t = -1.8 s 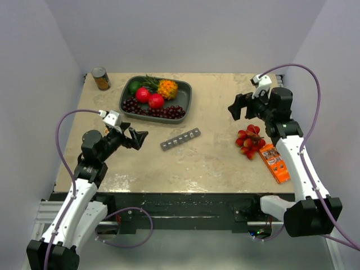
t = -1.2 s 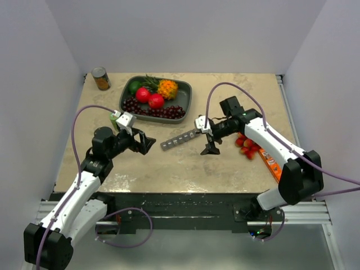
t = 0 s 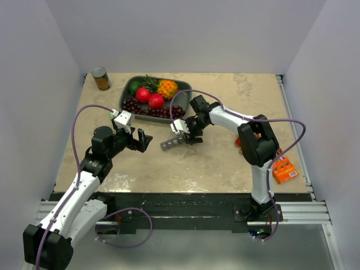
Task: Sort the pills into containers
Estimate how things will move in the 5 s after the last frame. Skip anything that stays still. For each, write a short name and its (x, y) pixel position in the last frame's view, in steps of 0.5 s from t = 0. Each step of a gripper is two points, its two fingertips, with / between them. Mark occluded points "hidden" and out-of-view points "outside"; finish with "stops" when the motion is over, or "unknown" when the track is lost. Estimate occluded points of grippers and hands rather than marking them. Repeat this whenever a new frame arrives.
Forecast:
grey weekly pill organizer: (181, 139) (184, 144) (188, 150) (189, 154) (189, 157) stops
robot's left gripper: (135, 129)/(152, 136) (138, 129)/(153, 137) (154, 136)/(162, 149) (166, 148)/(171, 164) (170, 153)/(174, 170) (175, 159)/(178, 175) (175, 154)/(179, 169) (177, 153)/(180, 166) (179, 155)/(180, 163) stops
robot's right gripper: (190, 144)/(185, 131) (189, 141)/(186, 135) (197, 151)/(194, 144) (199, 160)/(197, 153) stops

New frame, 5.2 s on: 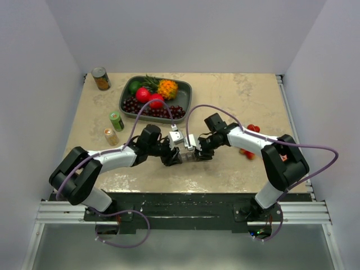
robot's left gripper: (180, 155)/(182, 161) (178, 152)/(181, 158) (177, 149)/(181, 154) (173, 142)/(178, 147) (171, 141)/(176, 145) (162, 131)/(170, 137) (137, 129)/(150, 133) (123, 128)/(142, 131) (138, 134)/(150, 138) (172, 154)/(174, 155) (183, 151)/(184, 151)
robot's right gripper: (197, 160)/(195, 152) (196, 158)/(194, 150) (195, 156)/(193, 148) (196, 158)/(194, 150) (196, 158)/(194, 151) (198, 159)/(196, 151) (201, 158)/(199, 145) (204, 144)/(205, 127) (204, 157)/(204, 140) (204, 155)/(204, 150) (202, 151)/(202, 150)

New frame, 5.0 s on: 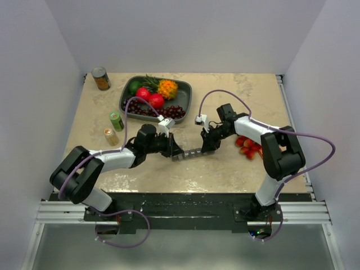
robot's left gripper: (183, 151)/(184, 151) (185, 147)/(185, 147) (181, 146)/(181, 146) (180, 134)/(182, 135) (141, 124)/(157, 128) (118, 128)/(139, 130) (110, 129)/(132, 130) (103, 126)/(123, 124) (101, 130)/(119, 127) (104, 134)/(117, 132) (105, 131)/(115, 130)
robot's right gripper: (202, 151)/(202, 150) (201, 151)/(202, 150) (202, 151)/(202, 150) (202, 151)/(203, 149) (204, 147)/(205, 142) (206, 139)/(209, 124) (205, 151)/(207, 136) (205, 150)/(207, 135) (206, 152)/(207, 137) stops

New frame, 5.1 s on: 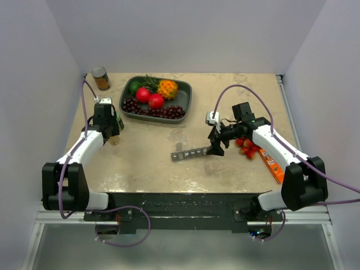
clear bottle of tan pills: (112, 137) (120, 138) (158, 146) (187, 152) (195, 151) (194, 154) (197, 159) (198, 160) (199, 159) (199, 157) (197, 155)
robot's left gripper: (106, 131)/(114, 130) (113, 132)/(121, 131) (155, 140)/(161, 142) (180, 143)/(185, 146) (188, 141)/(192, 144) (182, 137)/(189, 143) (177, 141)/(181, 160) (192, 153)/(192, 172) (194, 153)/(196, 161) (191, 155)/(196, 157) (184, 156)/(189, 154)
robot's right gripper: (206, 153)/(208, 138) (208, 153)/(209, 138) (209, 152)/(209, 135) (203, 161)/(201, 142) (196, 162)/(194, 149) (197, 163)/(195, 153) (202, 170)/(199, 160) (203, 170)/(199, 160) (203, 171)/(200, 161) (202, 168)/(201, 159) (200, 164)/(199, 154)

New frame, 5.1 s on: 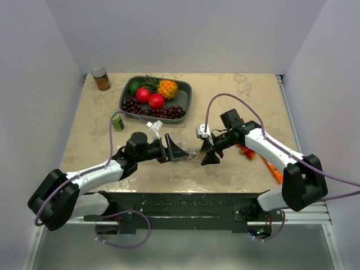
robot's left gripper: (180, 157)/(188, 154) (166, 142)/(178, 148) (169, 137)/(177, 155) (170, 132)/(179, 151) (177, 141)/(182, 162) (180, 147)/(183, 168) (185, 149)/(187, 169) (194, 150)/(195, 168) (195, 157)/(196, 165) (194, 157)/(199, 157) (185, 156)/(194, 157)
robot's right gripper: (201, 163)/(200, 153) (203, 164)/(201, 154) (204, 167)/(202, 157) (205, 168)/(202, 158) (206, 168)/(203, 158) (206, 168)/(203, 158) (206, 168)/(203, 158) (206, 168)/(203, 158) (206, 169)/(203, 159) (206, 166)/(204, 156) (205, 164)/(203, 153)

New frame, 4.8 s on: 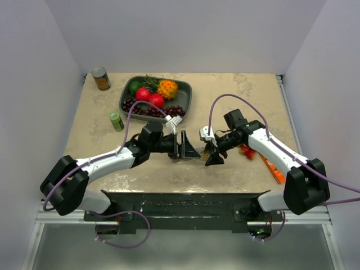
robot's left gripper: (191, 156)/(200, 156) (173, 149)/(180, 163) (176, 143)/(180, 165) (187, 149)/(188, 172) (188, 149)/(189, 171) (194, 147)/(195, 168) (196, 152)/(196, 161) (194, 153)/(198, 157) (191, 152)/(200, 157) (178, 139)/(187, 155) (186, 145)/(188, 166)

